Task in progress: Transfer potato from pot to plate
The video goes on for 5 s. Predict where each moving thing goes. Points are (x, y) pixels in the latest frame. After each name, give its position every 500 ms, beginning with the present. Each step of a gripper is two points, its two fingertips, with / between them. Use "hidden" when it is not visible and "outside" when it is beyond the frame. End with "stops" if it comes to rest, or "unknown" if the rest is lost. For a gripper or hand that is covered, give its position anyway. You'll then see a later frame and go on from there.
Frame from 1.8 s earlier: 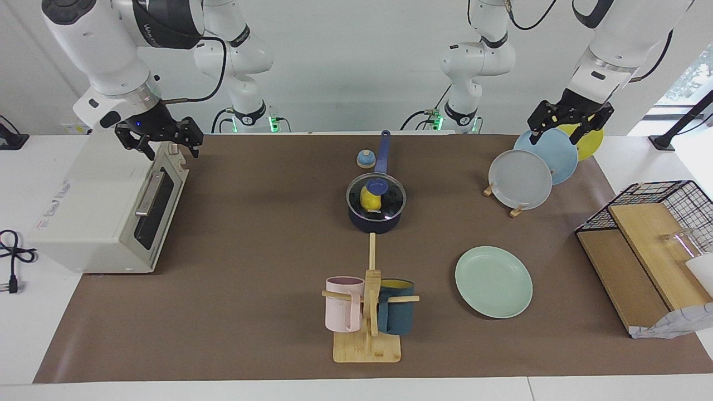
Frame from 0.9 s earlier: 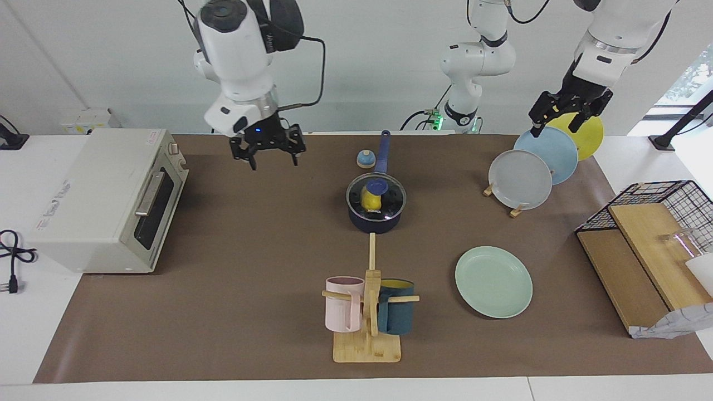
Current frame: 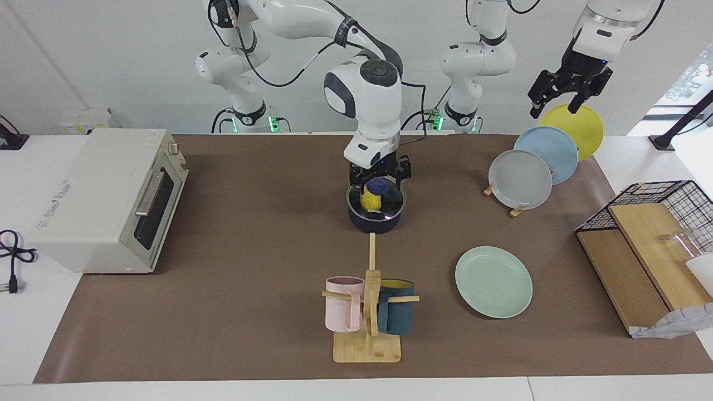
glass lid with blue knob: (375, 196) (375, 196) (375, 196) (375, 196) (375, 196) (375, 196) (375, 196) (375, 195) (362, 199) (313, 218) (257, 234)
robot's left gripper: (538, 115)/(572, 110) (540, 114)/(574, 109) (542, 114)/(576, 109) (543, 116)/(578, 111) (543, 117)/(578, 112) (528, 119)/(564, 115) (525, 118)/(561, 114) (526, 118)/(561, 114) (526, 119)/(562, 115) (488, 126)/(524, 124) (373, 184)/(403, 179)
robot's right gripper: (363, 192)/(396, 188) (365, 197)/(396, 193) (364, 199)/(392, 195) (371, 200)/(385, 198) (374, 199)/(380, 198) (373, 199)/(381, 198) (364, 198)/(390, 194) (368, 193)/(393, 190) (366, 194)/(385, 192) (305, 216)/(327, 212) (241, 227)/(262, 224)

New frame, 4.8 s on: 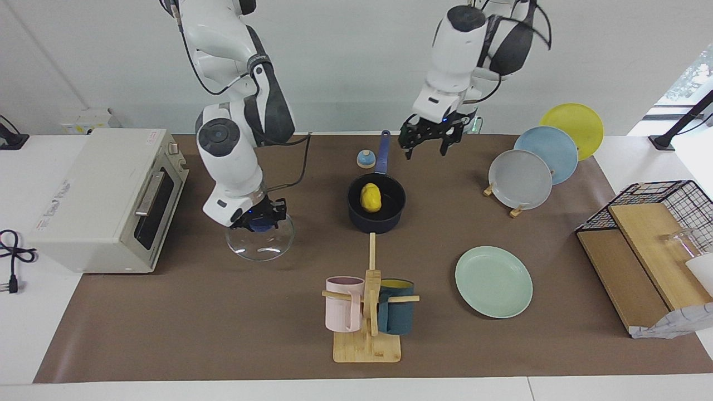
yellow potato: (371, 198) (371, 198) (371, 198) (371, 198) (374, 200) (446, 219) (494, 255) (489, 275) stops
robot's left gripper: (409, 159)/(441, 155) (362, 197)/(390, 192) (358, 199)/(386, 195) (357, 201)/(383, 196) (365, 203)/(382, 200) (428, 197)/(448, 192) (494, 255)/(514, 253) (482, 273)/(501, 272) (486, 271)/(512, 270) (522, 216)/(557, 214) (532, 127)/(568, 126)
robot's right gripper: (254, 230)/(276, 226) (240, 226)/(259, 223) (230, 226)/(259, 219) (195, 197)/(233, 188) (158, 160)/(201, 156) (164, 154)/(205, 153) (156, 156)/(198, 155) (150, 156)/(191, 156) (137, 156)/(178, 157) stops

